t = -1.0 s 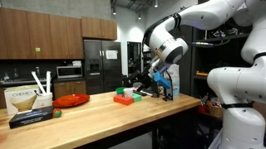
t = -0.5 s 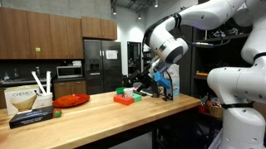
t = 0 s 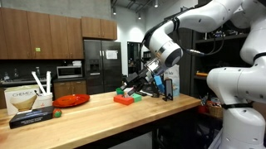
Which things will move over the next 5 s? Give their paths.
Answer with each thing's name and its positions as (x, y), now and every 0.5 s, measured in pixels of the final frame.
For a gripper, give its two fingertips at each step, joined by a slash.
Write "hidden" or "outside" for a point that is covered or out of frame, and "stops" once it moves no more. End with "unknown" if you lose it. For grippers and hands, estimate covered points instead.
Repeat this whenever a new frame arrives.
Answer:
gripper: (127, 95)/(121, 91) (123, 92)/(120, 87) (121, 88)/(124, 87) (123, 86)/(134, 87) (127, 72)/(143, 77) (124, 58)/(138, 64) (121, 62)/(133, 66) (125, 40)/(136, 46) (136, 31)/(150, 42) (137, 41)/(151, 54) (137, 41)/(151, 54)

